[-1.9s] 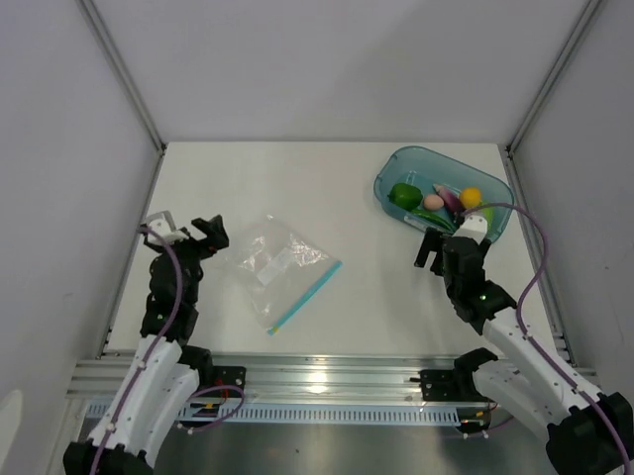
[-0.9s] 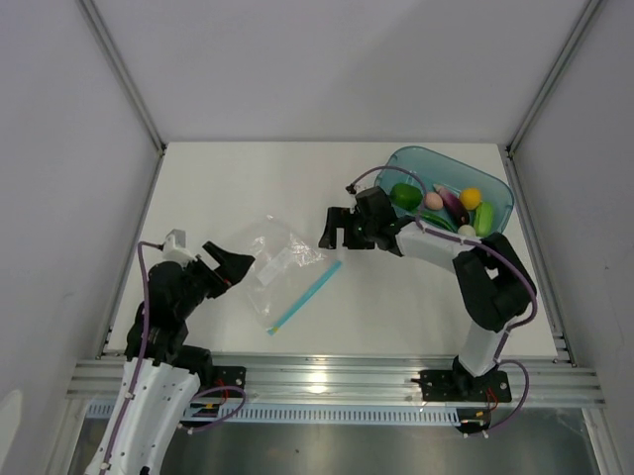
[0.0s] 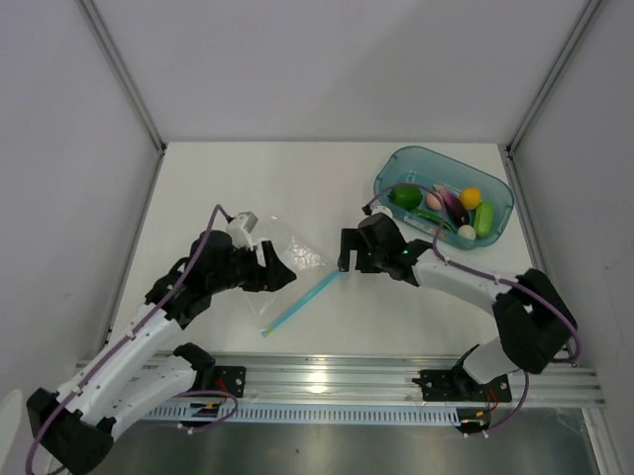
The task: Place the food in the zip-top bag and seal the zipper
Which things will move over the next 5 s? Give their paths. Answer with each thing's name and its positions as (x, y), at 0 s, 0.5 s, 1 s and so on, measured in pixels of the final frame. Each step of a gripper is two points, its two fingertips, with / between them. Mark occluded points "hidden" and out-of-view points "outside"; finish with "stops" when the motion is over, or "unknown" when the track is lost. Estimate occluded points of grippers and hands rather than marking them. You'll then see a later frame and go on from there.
robot's left gripper: (272, 274)/(295, 275) (282, 284)/(306, 292) (292, 288)/(309, 294) (302, 292)/(303, 292) (303, 278)/(303, 278) (305, 281)/(305, 281) (307, 282)/(307, 282) (307, 278)/(307, 278) (306, 273)/(306, 273) (313, 276)/(313, 276) (316, 277)/(316, 277)
robot's right gripper: (340, 262)/(371, 263) (377, 256)/(406, 262) (384, 271)/(412, 276) (381, 278)/(409, 284) (356, 292)/(385, 294) (327, 294)/(355, 290) (319, 291)/(346, 285) (361, 223)/(394, 227) (422, 169)/(455, 180) (443, 188)/(471, 193) (443, 200)/(467, 203)

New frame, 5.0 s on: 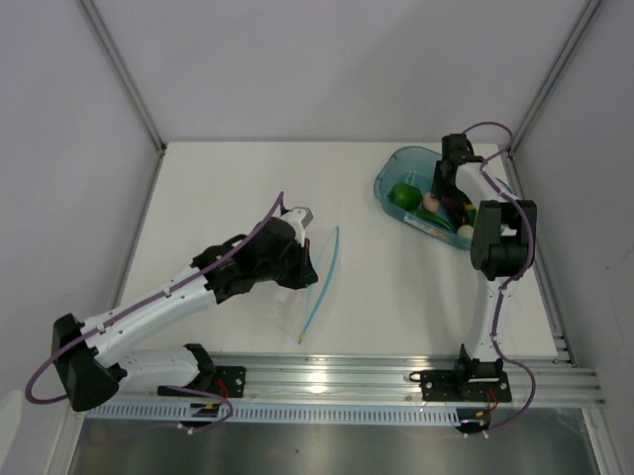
clear zip-top bag with blue zipper: (286, 278) (288, 278) (294, 272) (304, 267) (306, 261) (302, 265) (297, 265) (299, 266) (301, 268) (299, 272) (302, 275)
purple eggplant: (453, 206) (452, 206) (450, 177) (398, 192) (364, 247) (351, 267) (346, 269) (349, 278) (347, 276) (342, 252) (341, 256)
robot's left gripper: (316, 277)/(316, 277) (317, 278)/(317, 278) (322, 280)/(322, 280) (335, 258)/(335, 258) (337, 249)/(337, 249) (333, 259)/(333, 259) (329, 258)/(329, 258) (328, 258)/(328, 258) (329, 255)/(329, 255) (334, 262)/(334, 262) (334, 265)/(334, 265)
robot's right gripper: (443, 200)/(467, 203) (448, 209)/(463, 211) (449, 193)/(465, 195) (391, 184)/(406, 188) (358, 253)/(370, 256) (342, 274)/(353, 281) (337, 271)/(347, 280) (341, 280)/(351, 288) (341, 282)/(351, 292) (332, 252)/(343, 263) (334, 253)/(345, 262)

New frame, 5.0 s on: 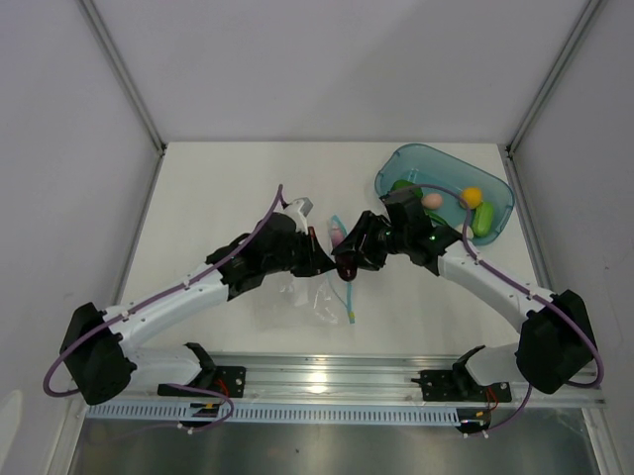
clear zip-top bag with blue zipper: (301, 275) (312, 274) (315, 274) (312, 274) (307, 278) (302, 277) stops
purple eggplant: (342, 253) (330, 280) (311, 289) (301, 288) (295, 290) (289, 289) stops
long green chili pepper: (430, 216) (430, 216) hidden (430, 216) (430, 216) (432, 218) (432, 219) (433, 222) (436, 225) stops
green bell pepper: (406, 193) (406, 193) (406, 193) (406, 193) (406, 193) (413, 197) (410, 198) (411, 201) (414, 203) (418, 205) (419, 207)
brown egg: (433, 200) (433, 200) hidden (433, 200) (433, 200) (437, 204) (446, 206) (447, 206) (448, 204) stops
robot's left gripper: (334, 265)/(334, 265) (340, 261)/(340, 261) (337, 258)/(337, 258) (333, 256)/(333, 256) (330, 260)/(330, 260) (325, 260)/(325, 260) stops
robot's right gripper: (334, 253)/(345, 262) (336, 257)/(349, 263) (343, 251)/(363, 258) (406, 190)/(430, 199) (403, 181)/(435, 185) (399, 183)/(428, 187) (392, 193)/(419, 198) (393, 198)/(419, 203) (398, 196)/(423, 201) (415, 188)/(429, 192) (411, 184)/(437, 189)

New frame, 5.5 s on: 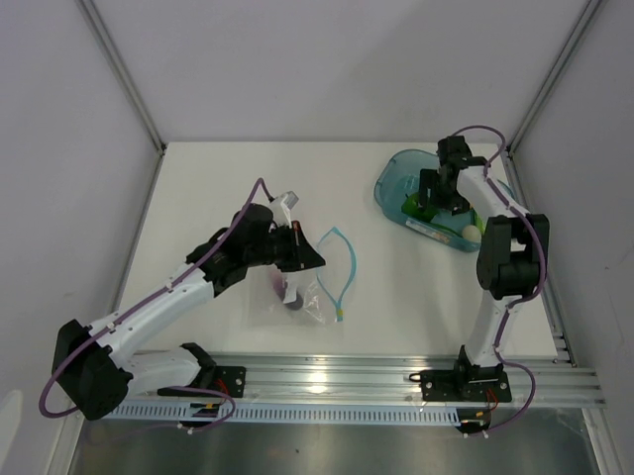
clear zip-top bag with blue zipper: (301, 278) (303, 278) (301, 277) (300, 278) (300, 278) (303, 276) (305, 275) (304, 276) (307, 274) (312, 276) (314, 279)
purple eggplant: (287, 290) (289, 290) (287, 289) (285, 289) (285, 288) (290, 286) (291, 286) (290, 287) (295, 286) (298, 290) (300, 294)
long green chili pepper: (438, 227) (438, 228) (437, 231) (440, 216) (432, 200) (394, 205) (353, 262) (345, 268) (343, 265) (325, 279) (312, 290)
green bell pepper: (418, 207) (418, 207) (413, 205) (410, 193) (407, 184) (407, 184) (407, 184) (407, 184) (407, 184) hidden hidden
white egg: (471, 234) (471, 235) (469, 239) (462, 243) (458, 245) (458, 245) hidden hidden hidden hidden hidden
robot's right gripper: (425, 211)/(453, 213) (435, 227)/(462, 227) (432, 237)/(456, 235) (441, 231)/(446, 230) (448, 203)/(453, 202) (379, 217)/(384, 217) (358, 283)/(362, 284) (347, 283)/(350, 287) (346, 282)/(350, 286) (329, 250)/(344, 263) (353, 224)/(385, 230)

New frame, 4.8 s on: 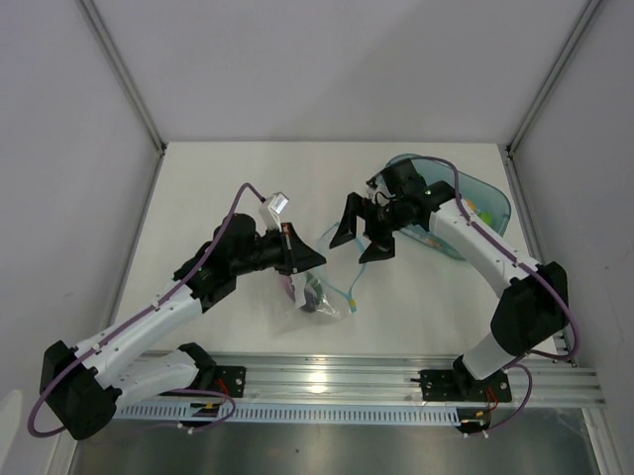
light green gourd: (480, 230) (480, 230) (480, 230) (480, 230) (479, 231) (474, 228) (436, 203) (399, 225) (362, 251) (342, 259) (331, 259)
robot's right gripper: (332, 246)/(359, 260) (419, 194)/(456, 204) (466, 208)/(495, 225) (471, 212)/(497, 225) (470, 226)/(489, 235) (466, 226)/(480, 233) (427, 204)/(443, 210) (373, 247)/(383, 249) (354, 264)/(360, 272) (340, 262)/(347, 272) (324, 254)/(338, 267)

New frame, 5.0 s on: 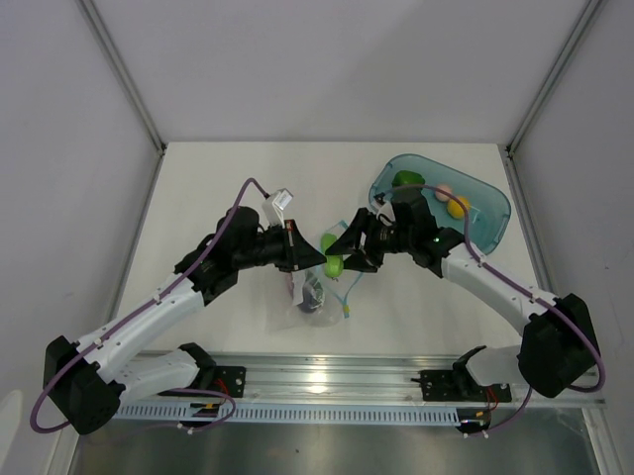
clear zip-top bag with blue zipper: (316, 278) (318, 282) (317, 282) (315, 282) (310, 283) (303, 284) (302, 284) (307, 283) (320, 279) (325, 278) (327, 280)
purple eggplant: (302, 293) (303, 298) (302, 298) (300, 298) (295, 297) (289, 295) (287, 295) (292, 296) (308, 294) stops
long green chili pepper: (313, 285) (313, 290) (312, 290) (310, 290) (304, 289) (295, 287) (293, 287) (298, 287) (314, 285) (321, 283) (321, 287)
light green gourd: (332, 256) (317, 281) (317, 281) (315, 281) (310, 282) (305, 282) (304, 282) (309, 281) (323, 277) (329, 275) (328, 277)
green bell pepper: (407, 184) (407, 184) (407, 184) (407, 184) (408, 183) (410, 181) (411, 179) (416, 179) (382, 229) (363, 266) (348, 279)
robot's right gripper: (326, 253)/(339, 265) (326, 251)/(345, 262) (374, 189)/(395, 198) (395, 179)/(424, 185) (405, 179)/(433, 181) (402, 178)/(428, 180) (403, 176)/(429, 179) (413, 169)/(442, 175) (376, 226)/(403, 219) (357, 268)/(380, 259) (345, 267)/(371, 259)

